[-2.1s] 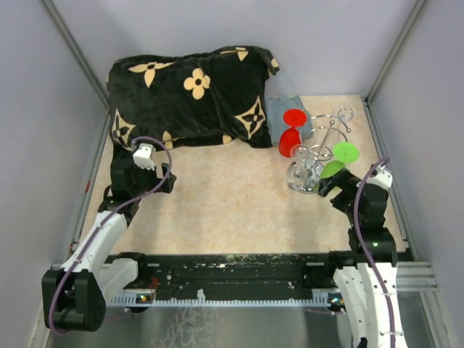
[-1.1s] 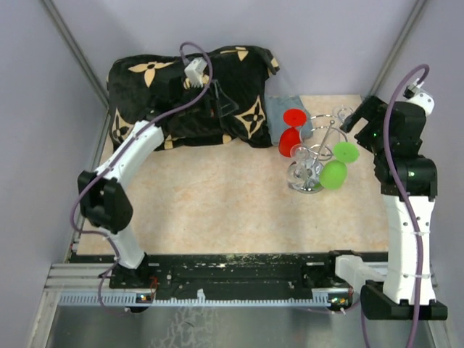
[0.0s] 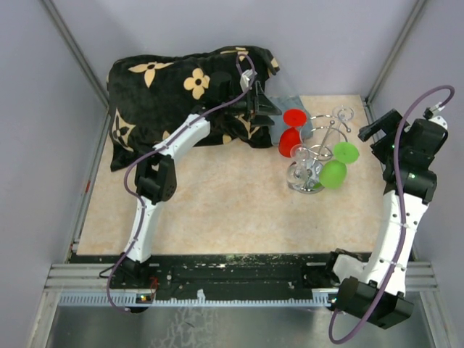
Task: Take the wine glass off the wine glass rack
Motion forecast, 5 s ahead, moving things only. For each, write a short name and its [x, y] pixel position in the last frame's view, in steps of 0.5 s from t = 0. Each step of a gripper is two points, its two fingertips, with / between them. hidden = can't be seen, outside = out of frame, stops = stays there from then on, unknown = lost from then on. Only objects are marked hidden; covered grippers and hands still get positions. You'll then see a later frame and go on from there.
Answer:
red wine glass: [291, 136] [291, 136] [291, 136] [291, 136] [291, 134] [291, 131] [292, 128] [291, 128] [292, 128] [288, 122] [266, 109]
robot's left gripper: [275, 123]/[281, 113] [279, 122]/[285, 113] [284, 122]/[289, 116] [285, 121]/[288, 118] [287, 118]/[287, 118] [287, 116]/[287, 116] [286, 112]/[286, 112] [286, 112]/[286, 112] [287, 112]/[287, 112] [285, 108]/[285, 108] [254, 95]/[254, 95]
robot's right gripper: [363, 129]/[383, 150] [360, 134]/[380, 155] [361, 134]/[381, 155] [359, 135]/[379, 156] [359, 135]/[378, 156] [357, 138]/[376, 159] [358, 138]/[377, 159] [357, 140]/[376, 160] [357, 140]/[377, 161] [357, 140]/[376, 161] [356, 132]/[375, 153]

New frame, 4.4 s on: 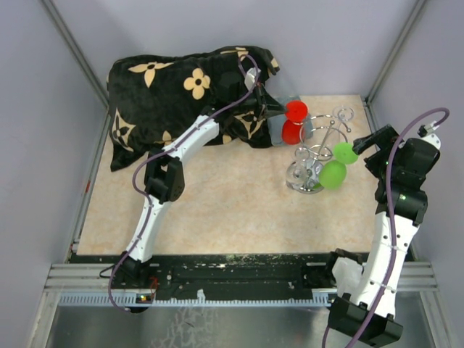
red wine glass: [293, 125] [270, 112] [255, 96] [244, 107] [241, 122] [248, 138] [255, 150] [257, 152] [259, 141] [264, 117] [239, 132]
robot's left gripper: [287, 110]/[287, 110] [260, 99]/[260, 99] [247, 86]/[247, 86] [240, 119]/[240, 119] [227, 152]/[227, 152] [226, 175]/[226, 175] [231, 177]/[231, 177] [234, 175]/[234, 175] [237, 159]/[234, 172] [207, 109]/[219, 135] [151, 145]/[172, 144]
robot's right gripper: [357, 141]/[376, 161] [355, 137]/[374, 158] [359, 112]/[378, 131] [339, 78]/[357, 94] [287, 89]/[308, 96] [263, 119]/[286, 122] [254, 129]/[277, 129] [242, 142]/[253, 140] [250, 138]/[251, 138] [253, 110]/[254, 110] [217, 124]/[218, 124]

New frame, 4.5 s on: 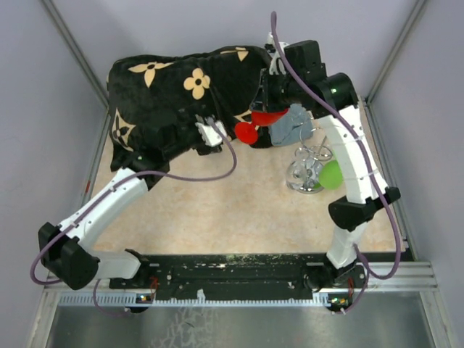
red wine glass: [265, 116] [237, 133] [210, 149] [200, 159] stops
robot's left gripper: [203, 108]/[217, 134] [150, 146]/[171, 144] [139, 156]/[153, 143] [138, 160]/[150, 144] [139, 160]/[150, 144] [141, 160]/[151, 144] [141, 156]/[151, 141] [155, 128]/[162, 117] [210, 118]/[218, 106] [222, 136]/[223, 123] [248, 133]/[248, 121]
robot's right gripper: [251, 109]/[252, 109] [215, 126]/[216, 126] [194, 150]/[195, 150] [189, 162]/[190, 161] [184, 158]/[185, 158] [185, 165]/[195, 159] [181, 156]/[198, 149] [256, 95]/[281, 100] [295, 94]/[322, 104] [310, 104]/[338, 116] [307, 104]/[334, 116]

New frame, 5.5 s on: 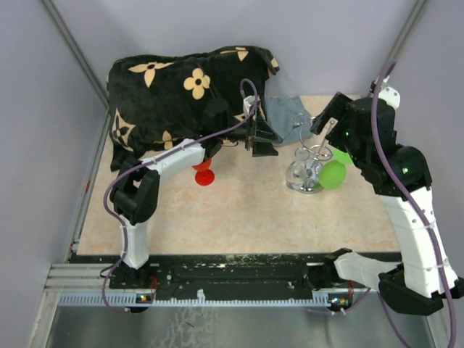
robot's left gripper: [278, 153]/[282, 141] [285, 156]/[292, 144] [290, 154]/[294, 147] [292, 156]/[295, 151] [294, 155]/[296, 153] [294, 155]/[296, 152] [293, 156]/[296, 153] [292, 155]/[295, 151] [294, 153]/[294, 152] stops
robot's right gripper: [317, 119]/[345, 134] [321, 131]/[348, 148] [323, 134]/[350, 152] [322, 134]/[349, 152] [321, 136]/[348, 153] [320, 139]/[347, 156] [318, 138]/[345, 155] [316, 138]/[342, 155] [315, 137]/[341, 154] stops

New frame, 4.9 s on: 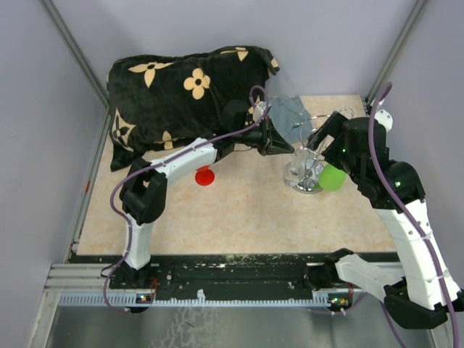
clear wine glass: [296, 168] [295, 169] [295, 168] [293, 164] [291, 161] [281, 147] [270, 133] [259, 120] [254, 123] [257, 132] [258, 142]
robot's left gripper: [294, 151]/[294, 151] [296, 152]/[296, 152] [296, 152]/[296, 152] [294, 154]/[294, 154] [288, 146]/[288, 146] [275, 134]/[275, 134] [270, 128]/[270, 128] [256, 126]/[256, 126] [246, 134]/[246, 134] [246, 156]/[246, 156] [242, 170]/[242, 170]
robot's right gripper: [312, 137]/[338, 153] [311, 137]/[337, 153] [311, 138]/[336, 154] [309, 139]/[335, 155] [311, 126]/[337, 143] [309, 113]/[335, 130] [298, 98]/[325, 113] [282, 64]/[311, 77] [266, 75]/[293, 86] [256, 83]/[282, 91] [258, 93]/[284, 99]

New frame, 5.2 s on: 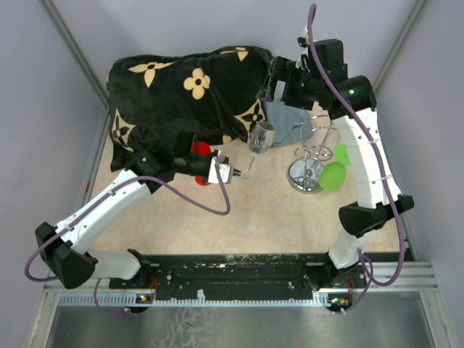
clear wine glass: [259, 145] [261, 149] [262, 151] [262, 155] [264, 157] [261, 157] [267, 142] [273, 128] [267, 118] [243, 122] [239, 148]
robot's left gripper: [241, 174]/[241, 174] [236, 183]/[236, 183] [238, 182]/[238, 182] [238, 186]/[238, 186] [239, 187]/[239, 187] [239, 187]/[239, 187] [241, 166]/[239, 184] [238, 142]/[240, 164] [202, 73]/[224, 97] [150, 93]/[176, 99] [146, 106]/[170, 107]
robot's right gripper: [258, 96]/[285, 102] [256, 112]/[281, 116] [253, 126]/[276, 128] [252, 133]/[271, 135] [252, 141]/[269, 143] [254, 147]/[258, 147] [255, 148]/[257, 148] [266, 126]/[268, 126] [276, 98]/[278, 98] [239, 111]/[241, 111] [230, 144]/[233, 143]

